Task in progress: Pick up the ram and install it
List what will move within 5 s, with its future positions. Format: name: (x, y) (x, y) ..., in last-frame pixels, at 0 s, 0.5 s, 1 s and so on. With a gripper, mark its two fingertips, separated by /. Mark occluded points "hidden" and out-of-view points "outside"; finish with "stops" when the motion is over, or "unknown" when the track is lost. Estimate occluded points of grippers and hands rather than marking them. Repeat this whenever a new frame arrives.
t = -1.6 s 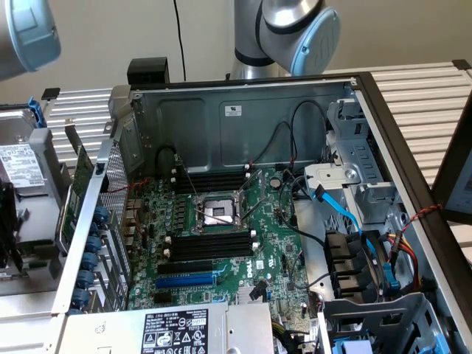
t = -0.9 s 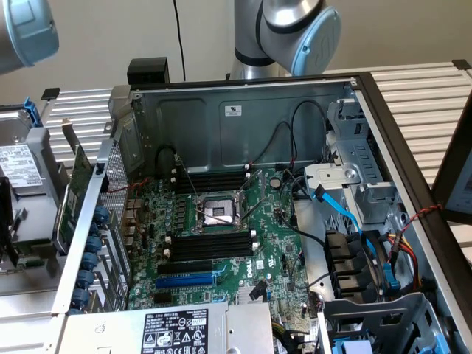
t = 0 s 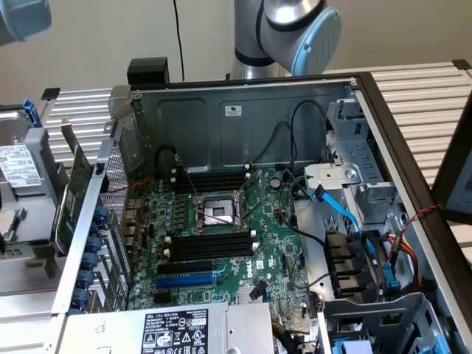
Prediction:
green RAM stick: (0, 251) (0, 241) (0, 230) (0, 217) (0, 206) (0, 196) (0, 186) (0, 176) (1, 167) (4, 165) (10, 162)
black two-finger gripper: (2, 253)/(5, 248) outside outside outside outside outside outside outside outside outside (26, 164)/(29, 159)

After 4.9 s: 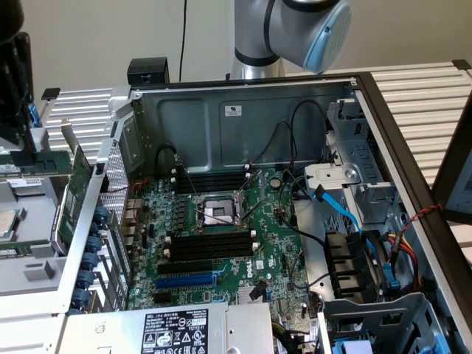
green RAM stick: (7, 164) (18, 157) (29, 149) (40, 142) (51, 135) (67, 132) (88, 132) (109, 130) (129, 129) (149, 128) (165, 126)
black two-finger gripper: (24, 165)/(27, 160) (34, 158)/(38, 153) (45, 151)/(49, 146) (56, 144)/(59, 139) (67, 136)/(70, 132) (84, 133)/(86, 129) (105, 132)/(107, 128) (126, 131)/(128, 127) (147, 130)/(149, 126) (168, 129)/(169, 125) (183, 126)/(184, 122)

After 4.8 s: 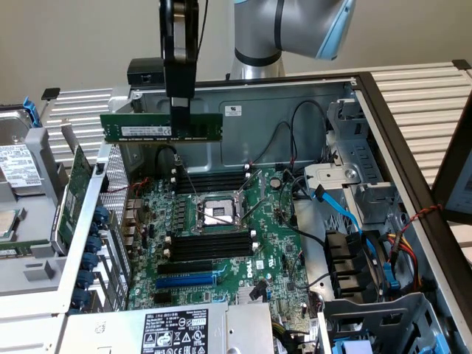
green RAM stick: (162, 128) (171, 123) (180, 118) (189, 113) (197, 108) (196, 105) (196, 101) (195, 98) (195, 94) (194, 98) (193, 104)
black two-finger gripper: (180, 128)/(181, 124) (189, 123)/(189, 119) (197, 118)/(197, 113) (206, 113)/(206, 108) (213, 108)/(212, 103) (212, 104)/(212, 100) (212, 100)/(211, 96) (211, 97)/(211, 93) (210, 93)/(210, 89) (209, 97)/(209, 93) (208, 103)/(208, 99)

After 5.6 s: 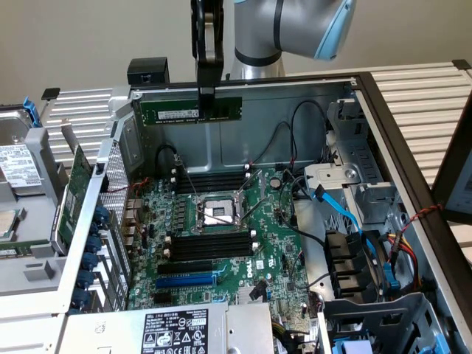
green RAM stick: (192, 111) (192, 118) (193, 124) (196, 128) (198, 132) (199, 137) (201, 141) (202, 146) (203, 151) (203, 156) (204, 162)
black two-finger gripper: (206, 111)/(206, 106) (207, 118)/(207, 113) (208, 123)/(208, 119) (210, 127)/(210, 123) (212, 131)/(212, 127) (214, 136)/(214, 131) (215, 140)/(215, 136) (216, 145)/(216, 141) (216, 150)/(216, 146) (217, 155)/(217, 151) (217, 162)/(217, 157)

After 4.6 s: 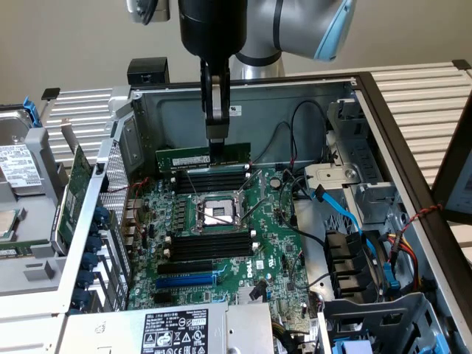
green RAM stick: (204, 157) (204, 164) (205, 171) (205, 177) (206, 183) (206, 189) (207, 195) (208, 201) (208, 209) (208, 216) (209, 220)
black two-finger gripper: (217, 156)/(217, 152) (217, 163)/(217, 158) (218, 169)/(218, 165) (219, 176)/(219, 171) (219, 182)/(219, 177) (219, 188)/(219, 184) (219, 194)/(219, 190) (220, 201)/(220, 196) (220, 208)/(220, 204) (221, 215)/(221, 210) (221, 219)/(221, 215)

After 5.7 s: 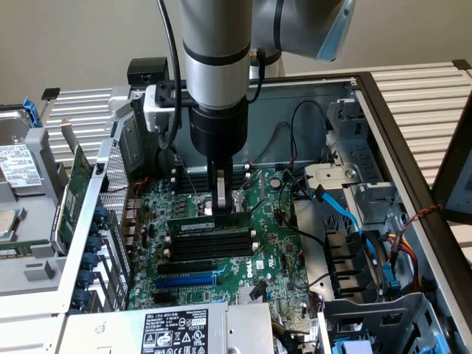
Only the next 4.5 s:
green RAM stick: (209, 224) (209, 227) (209, 229) (209, 230) (209, 232) (209, 233) (210, 234) stops
black two-finger gripper: (221, 223)/(221, 219) (221, 226)/(221, 221) (221, 228)/(221, 223) (221, 230)/(221, 225) (221, 231)/(221, 227) (221, 233)/(221, 228) (222, 234)/(222, 229) stops

